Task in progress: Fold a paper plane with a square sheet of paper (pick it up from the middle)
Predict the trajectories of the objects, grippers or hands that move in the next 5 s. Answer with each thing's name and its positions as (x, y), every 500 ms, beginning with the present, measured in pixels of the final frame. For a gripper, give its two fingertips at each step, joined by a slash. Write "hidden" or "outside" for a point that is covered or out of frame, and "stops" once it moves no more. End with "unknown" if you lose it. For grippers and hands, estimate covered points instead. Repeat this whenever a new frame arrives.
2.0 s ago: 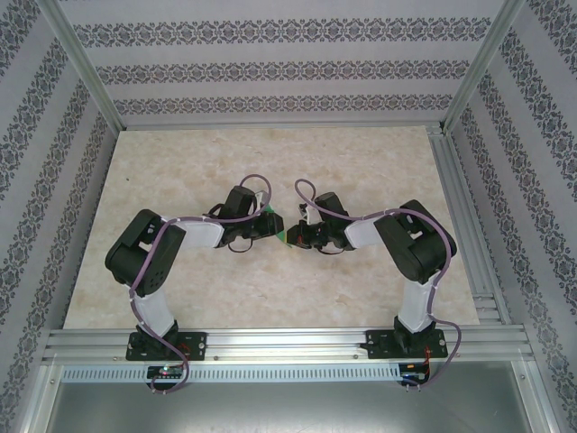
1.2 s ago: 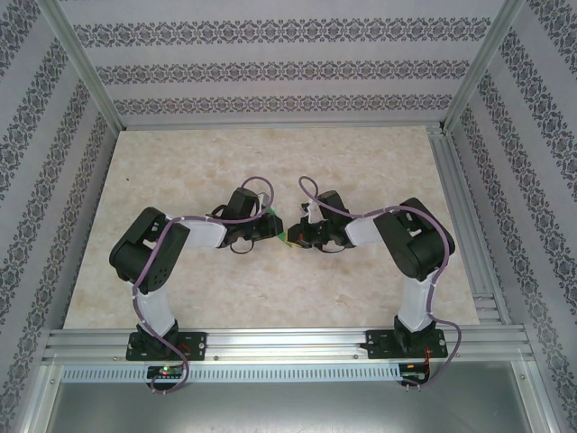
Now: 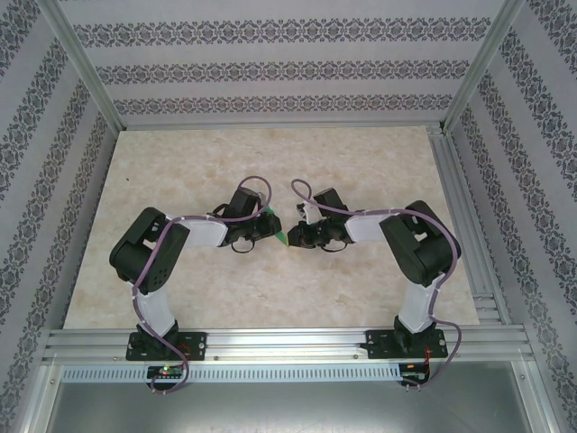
robot's left gripper: (273, 230)/(279, 228) (271, 230)/(275, 228) (271, 230)/(275, 228) (271, 230)/(275, 228) (271, 230)/(275, 228) (271, 230)/(275, 228) (271, 230)/(275, 228) (270, 227)/(274, 226) (262, 218)/(266, 216) stops
robot's right gripper: (286, 243)/(287, 243) (279, 244)/(280, 244) (277, 243)/(277, 243) (281, 243)/(281, 243) (281, 242)/(281, 242) (282, 243)/(282, 243) (281, 243)/(281, 243) (282, 243)/(282, 243) (282, 243)/(282, 243) (282, 243)/(282, 243) (276, 231)/(276, 231)

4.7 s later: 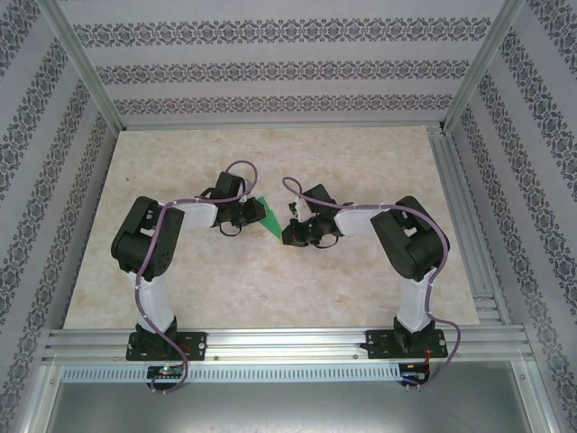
green paper plane: (267, 217) (273, 226) (279, 234) stops
robot's left gripper: (260, 217)/(264, 215) (263, 218)/(266, 217) (276, 236)/(279, 235) (276, 235)/(279, 234) (267, 224)/(271, 222) (265, 222)/(269, 221) (254, 214)/(258, 212) (281, 236)/(285, 235) (279, 236)/(282, 236) (267, 225)/(270, 224) (249, 213)/(252, 211)
robot's right gripper: (282, 243)/(282, 243) (276, 228)/(277, 228) (281, 240)/(281, 240) (286, 251)/(286, 251) stops

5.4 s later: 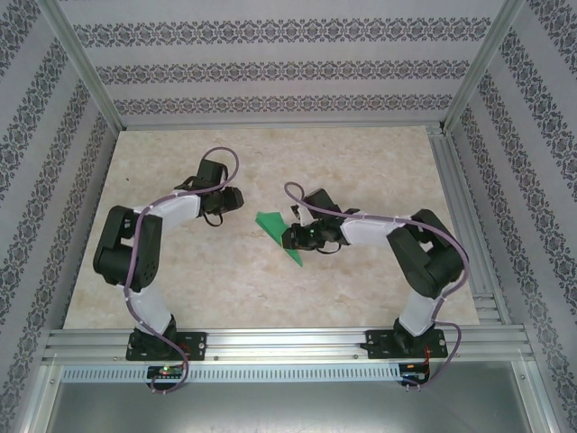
green paper plane: (279, 234) (279, 234) (279, 234) (279, 234) (279, 235) (290, 226) (320, 228) (317, 230) (315, 232) (312, 234) (308, 236)
robot's left gripper: (228, 205)/(239, 201) (230, 227)/(256, 221) (255, 235)/(284, 230) (266, 232)/(281, 228) (267, 237)/(267, 237) (286, 221)/(286, 221) (306, 222)/(307, 222) (298, 227)/(298, 227) (299, 228)/(299, 228) (295, 231)/(300, 230) (287, 234)/(294, 232)
robot's right gripper: (283, 245)/(289, 245) (311, 223)/(332, 226) (326, 220)/(351, 226) (325, 223)/(350, 229) (324, 226)/(347, 232) (330, 217)/(352, 224) (331, 219)/(349, 224) (315, 239)/(329, 241) (313, 240)/(324, 241) (309, 243)/(317, 243) (308, 242)/(311, 242)

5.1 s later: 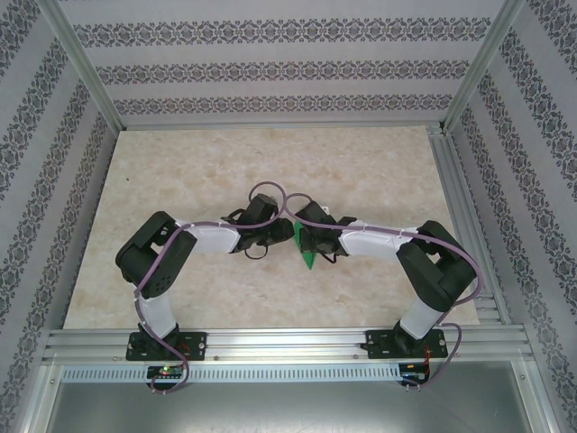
green paper plane: (307, 236) (303, 231) (301, 234) (301, 234) (302, 233) (305, 199) (300, 194) (295, 188) stops
robot's left gripper: (281, 234)/(290, 231) (250, 233)/(264, 226) (244, 235)/(260, 228) (244, 236)/(259, 229) (237, 235)/(257, 225) (199, 230)/(227, 215) (191, 233)/(219, 219) (187, 231)/(216, 217) (165, 210)/(196, 197) (145, 222)/(177, 211) (163, 206)/(195, 205)
robot's right gripper: (309, 242)/(311, 242) (306, 235)/(307, 235) (301, 241)/(306, 240) (301, 241)/(306, 240) (305, 238)/(305, 238) (308, 204)/(308, 204) (297, 192)/(299, 192) (291, 188)/(303, 187) (348, 160)/(382, 165) (413, 206)/(443, 222) (398, 191)/(429, 201)

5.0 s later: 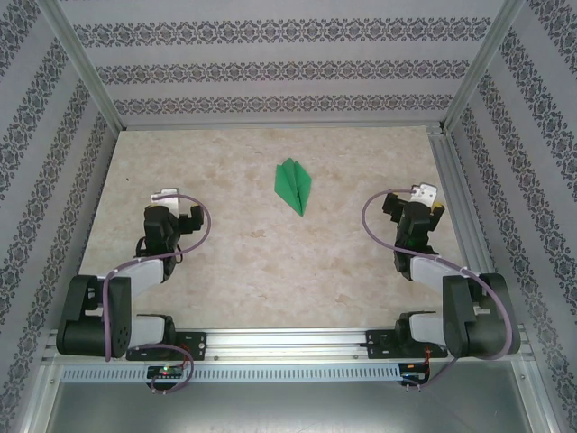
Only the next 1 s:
robot's left gripper: (163, 206)/(195, 205) (173, 201)/(203, 202) (174, 196)/(205, 198)

